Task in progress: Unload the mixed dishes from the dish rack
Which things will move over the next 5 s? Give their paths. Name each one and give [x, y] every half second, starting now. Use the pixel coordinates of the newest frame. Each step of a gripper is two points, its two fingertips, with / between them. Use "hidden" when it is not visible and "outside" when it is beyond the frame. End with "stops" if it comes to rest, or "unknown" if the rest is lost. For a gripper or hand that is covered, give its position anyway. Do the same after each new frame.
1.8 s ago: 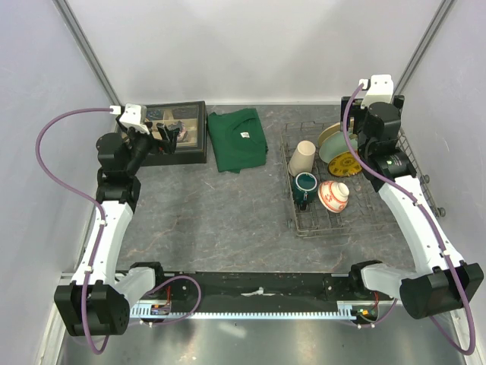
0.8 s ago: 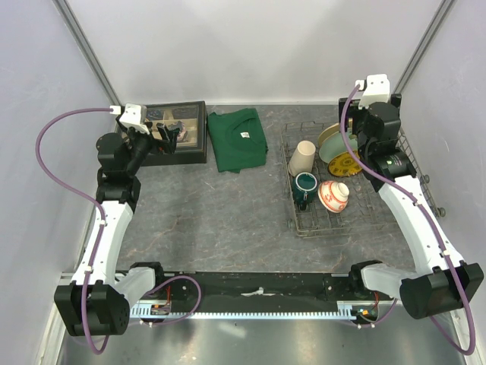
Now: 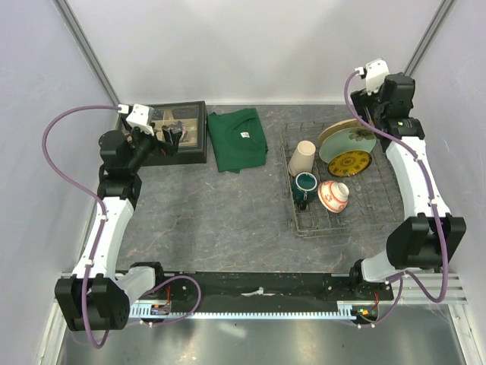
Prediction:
beige plate with bird pattern: [346, 137] [346, 137] [346, 137] [346, 137] [347, 138] [347, 140] [346, 143] [347, 142] [349, 141] [351, 137] [354, 129]
mint green plate with flower: [347, 147] [347, 147] [347, 147] [347, 147] [348, 148] [348, 157] [345, 175] stops
small yellow plate: [349, 163] [349, 163] [349, 163] [349, 163] [349, 163] [350, 171] [351, 189] stops
beige cup: [302, 158] [302, 158] [302, 158] [302, 158] [302, 158] [302, 158] [301, 156] [302, 153] [303, 149] stops
dark green mug: [305, 189] [305, 189] [305, 189] [305, 189] [305, 189] [305, 189] [304, 188] [302, 184] [300, 181] stops
white and red patterned bowl: [333, 196] [333, 196] [333, 196] [333, 196] [333, 196] [333, 198] [331, 200] [328, 199] [325, 197] stops
robot's right gripper: [369, 109]/[397, 98] [367, 118]/[389, 103] [363, 120]/[382, 104] [359, 122]/[375, 105] [358, 123]/[370, 105] [353, 138]/[362, 120] [351, 149]/[358, 131] [353, 141]/[356, 133] [359, 135]/[361, 131] [360, 132]/[362, 128] [364, 126]/[366, 122]

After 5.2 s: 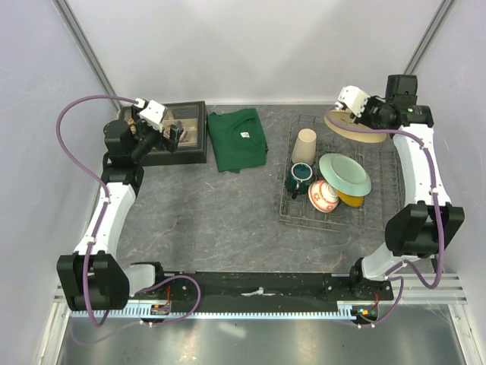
beige plate with bird pattern: [355, 126] [326, 114] [282, 136] [267, 148] [266, 152] [260, 155] [232, 164] [216, 179] [214, 190] [224, 201] [226, 206]
robot's left gripper: [159, 115]/[182, 128] [194, 114]/[207, 139] [226, 128]/[232, 153] [238, 128]/[245, 151] [245, 138]/[247, 143] [245, 143]/[245, 143] [220, 157]/[220, 157] [197, 166]/[197, 166] [198, 179]/[198, 179] [209, 190]/[209, 190] [211, 195]/[211, 195]
robot's right gripper: [367, 120]/[369, 116] [343, 111]/[346, 106] [297, 131]/[299, 127] [280, 139]/[282, 135] [275, 141]/[276, 137] [274, 142]/[276, 134] [275, 146]/[281, 127] [276, 151]/[282, 132] [276, 153]/[281, 134] [275, 157]/[281, 139] [277, 158]/[284, 139]

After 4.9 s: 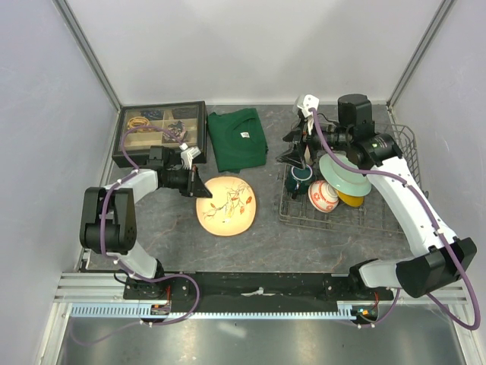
robot's left gripper: [211, 195]/[211, 195] [212, 196]/[212, 196] [212, 201]/[214, 201] [210, 201]/[214, 201] [208, 200]/[215, 200] [201, 187]/[213, 190] [198, 181]/[212, 185] stops
robot's right gripper: [277, 158]/[283, 139] [278, 159]/[284, 140] [278, 162]/[285, 143] [285, 167]/[292, 148] [296, 169]/[306, 150] [316, 177]/[328, 159] [322, 184]/[334, 167] [323, 180]/[336, 163] [325, 179]/[338, 162] [329, 175]/[342, 158] [335, 172]/[348, 155]

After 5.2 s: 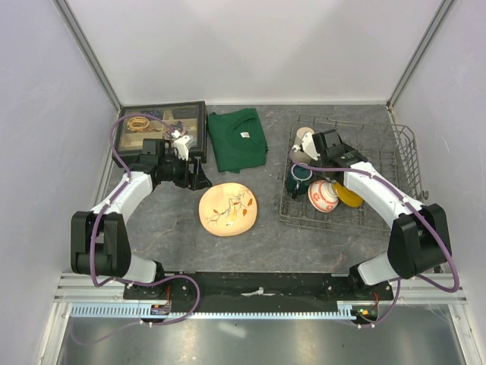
mint green plate with flower: hidden hidden [356, 174] [356, 173] [355, 172] [358, 167] [363, 161] hidden hidden [295, 155] [283, 163]
robot's left gripper: [198, 180]/[211, 184] [198, 180]/[211, 184] [198, 180]/[211, 184] [198, 180]/[211, 184] [198, 180]/[211, 184] [198, 180]/[211, 184] [198, 180]/[211, 184] [198, 179]/[211, 184] [207, 148]/[217, 160] [234, 143]/[241, 163] [247, 143]/[252, 165]
robot's right gripper: [339, 171]/[351, 154] [340, 173]/[350, 158] [343, 170]/[350, 157] [347, 169]/[351, 162] [352, 164]/[354, 159] [354, 161]/[356, 157] [358, 156]/[358, 152] [360, 141]/[362, 137] [342, 127]/[345, 124] [304, 148]/[306, 144] [292, 156]/[293, 152]

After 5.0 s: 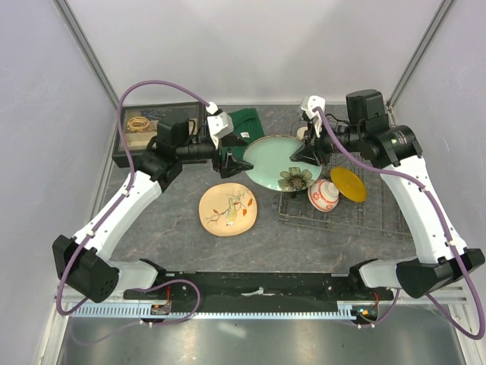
mint green plate with flower: [283, 163] [278, 164] [276, 172] [265, 177] [241, 181] [229, 187] [226, 192] [225, 196] [226, 199] stops
robot's left gripper: [248, 144]/[253, 165] [258, 162]/[258, 165] [258, 166]/[258, 166] [252, 174]/[252, 174] [220, 180]/[220, 180] [213, 191]/[213, 191] [211, 197]/[211, 197] [211, 201]/[211, 201] [211, 203]/[211, 203] [212, 206]/[212, 206] [212, 207]/[212, 207]
robot's right gripper: [291, 156]/[293, 152] [286, 159]/[287, 155] [282, 165]/[286, 151] [283, 168]/[288, 147] [285, 167]/[292, 145] [285, 169]/[293, 147] [286, 171]/[293, 150] stops

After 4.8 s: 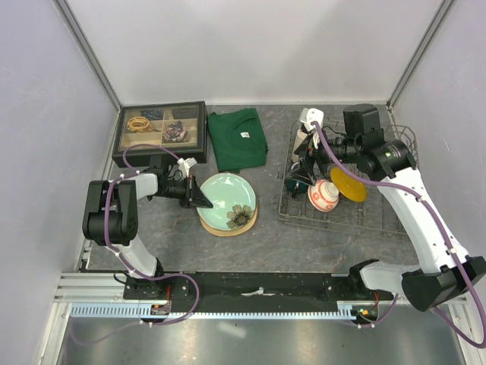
robot's left gripper: [211, 206]/[212, 206] [211, 207]/[212, 206] [208, 205]/[213, 203] [205, 203]/[211, 201] [202, 202]/[209, 200] stops
robot's right gripper: [287, 174]/[295, 152] [287, 174]/[294, 153] [287, 174]/[294, 152] [287, 174]/[294, 152] [286, 174]/[294, 152] [287, 174]/[294, 152] [287, 174]/[294, 152] [296, 178]/[306, 156] [322, 186]/[333, 164] [338, 199]/[348, 178] [346, 205]/[356, 185]

